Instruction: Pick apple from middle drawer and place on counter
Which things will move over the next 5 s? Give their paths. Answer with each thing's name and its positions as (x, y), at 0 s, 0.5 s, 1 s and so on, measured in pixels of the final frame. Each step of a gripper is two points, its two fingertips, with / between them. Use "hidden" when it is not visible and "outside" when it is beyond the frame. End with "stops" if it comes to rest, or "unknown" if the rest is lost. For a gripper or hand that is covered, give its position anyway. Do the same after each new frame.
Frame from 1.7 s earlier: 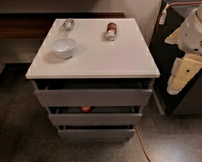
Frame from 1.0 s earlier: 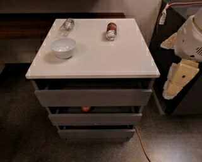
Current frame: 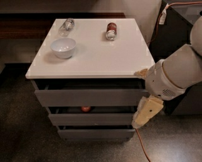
robot gripper with yellow fingers: (134, 74)/(135, 127) (124, 84)/(128, 136) (118, 91)/(123, 141) (113, 97)/(118, 145) (107, 107)/(110, 152) (104, 109)/(107, 150) (101, 111)/(104, 148) (101, 112)/(105, 146) (100, 111)/(104, 143) (99, 111)/(102, 139) (98, 111)/(99, 133)

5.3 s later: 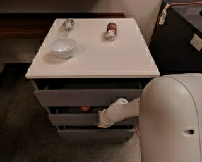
grey drawer: (95, 113) (95, 113) (95, 114) (95, 114) (95, 115) (95, 115) (95, 115) (95, 115) (95, 115) (95, 115) (95, 117)
red apple: (86, 108) (86, 108) (86, 109) (86, 109) (86, 109) (86, 110) (86, 110) (86, 110) (86, 110) (86, 110) (85, 112)
robot gripper with yellow fingers: (98, 112)/(98, 126) (98, 112)/(98, 124) (98, 113)/(98, 124) (98, 113)/(98, 123) (98, 114)/(98, 122) (98, 114)/(98, 123) (98, 114)/(98, 123) (99, 110)/(99, 135) (98, 110)/(99, 136) (97, 112)/(97, 132) (96, 117)/(95, 128)

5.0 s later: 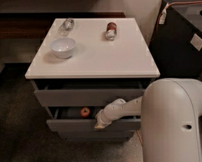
grey drawer: (95, 117) (95, 119) (95, 120) (95, 120) (95, 121) stops
red apple: (85, 112) (85, 114) (85, 115) (85, 115) (85, 116) (85, 116) stops
robot gripper with yellow fingers: (96, 117)/(95, 128) (94, 120)/(93, 130) (93, 121)/(93, 131) (93, 121)/(93, 131) (92, 121)/(92, 137) (90, 121)/(91, 146) (88, 121)/(91, 155) (87, 122)/(89, 157) (86, 122)/(88, 154) (86, 123)/(87, 148) (86, 124)/(86, 142)

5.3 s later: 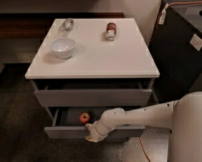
robot gripper with yellow fingers: (86, 125)/(86, 138) (86, 126)/(86, 138) (86, 126)/(86, 138) (86, 127)/(87, 147) (86, 125)/(89, 154) (87, 122)/(90, 156) (88, 118)/(92, 151) (90, 120)/(92, 149) (90, 126)/(91, 145) (91, 128)/(90, 140) (91, 130)/(90, 139)

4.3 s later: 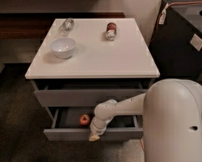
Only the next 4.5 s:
red apple: (85, 120) (85, 121) (84, 123) stops
robot gripper with yellow fingers: (91, 128)/(90, 140) (91, 129)/(90, 139) (90, 132)/(89, 140) (90, 132)/(89, 140) (90, 132)/(89, 140) (90, 132)/(89, 140) (90, 132)/(89, 140) (90, 132)/(89, 141) (84, 130)/(86, 152) (78, 129)/(83, 161)

